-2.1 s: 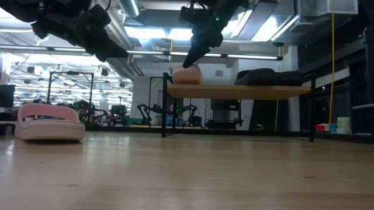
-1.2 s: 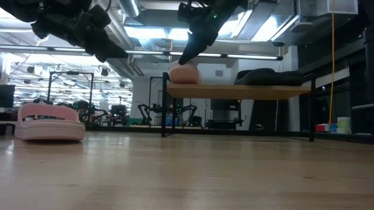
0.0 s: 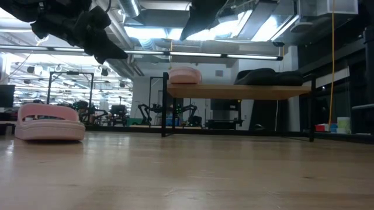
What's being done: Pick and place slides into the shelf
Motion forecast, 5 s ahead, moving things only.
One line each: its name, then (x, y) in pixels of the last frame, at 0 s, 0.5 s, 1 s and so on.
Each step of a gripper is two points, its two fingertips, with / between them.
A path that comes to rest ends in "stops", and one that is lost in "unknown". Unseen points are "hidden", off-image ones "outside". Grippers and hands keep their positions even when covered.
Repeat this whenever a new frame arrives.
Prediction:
robot's left gripper: (127, 56)/(127, 56) (116, 61)/(116, 61) (92, 66)/(92, 66) (85, 48)/(85, 48) (58, 63)/(58, 63) (50, 61)/(50, 61) (48, 67)/(48, 68) (36, 87)/(36, 91) (33, 102)/(34, 107) (33, 106)/(34, 110) (37, 106)/(37, 106)
robot's right gripper: (181, 39)/(181, 39) (183, 42)/(183, 42) (186, 66)/(186, 66) (189, 67)/(189, 67) (190, 63)/(190, 63) (186, 71)/(186, 71) (189, 62)/(189, 62) (188, 60)/(188, 60) (187, 58)/(187, 58) stops

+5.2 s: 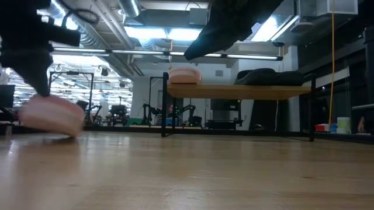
pink slide sandal: (53, 116) (88, 64) (131, 27) (178, 19) (197, 35) (216, 50) (217, 53) (220, 61) (221, 70) (221, 73) (217, 74)
robot's left gripper: (46, 95)/(46, 95) (82, 51)/(82, 51) (123, 10)/(123, 10) (170, 5)/(170, 5) (195, 27)/(195, 27) (206, 40)/(206, 40) (205, 40)/(205, 40) (209, 51)/(209, 51) (210, 61)/(210, 61) (209, 65)/(209, 65) (208, 64)/(211, 65)
robot's right gripper: (186, 58)/(186, 58) (207, 15)/(207, 15) (244, 25)/(244, 25) (264, 53)/(264, 53) (254, 57)/(253, 57) (253, 56)/(253, 56) stops

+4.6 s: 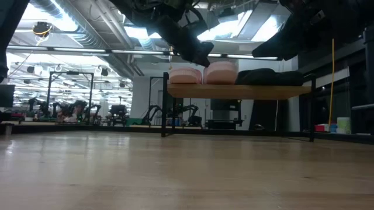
robot's left gripper: (209, 65)/(209, 65) (208, 62)/(212, 63) (207, 25)/(211, 26) (189, 6)/(189, 6) (151, 30)/(151, 30) (119, 24)/(119, 24) (94, 20)/(94, 20) (93, 43)/(93, 43) (97, 49)/(97, 49) (105, 62)/(105, 62) (105, 64)/(105, 64)
robot's right gripper: (252, 54)/(252, 54) (252, 54)/(252, 54) (252, 54)/(252, 54) (250, 35)/(250, 35) (251, 37)/(251, 37) (252, 37)/(251, 37) (252, 37)/(251, 37) (252, 37)/(251, 37) (243, 30)/(243, 31) (228, 31)/(228, 32) (245, 27)/(245, 27)

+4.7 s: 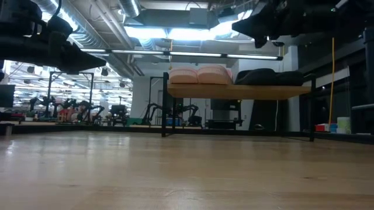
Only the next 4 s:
robot's right gripper: (231, 25)/(231, 25) (260, 28)/(260, 28) (282, 49)/(281, 49) (283, 53)/(283, 53) (296, 46)/(295, 46) (323, 27)/(323, 27) (333, 18)/(332, 18) stops

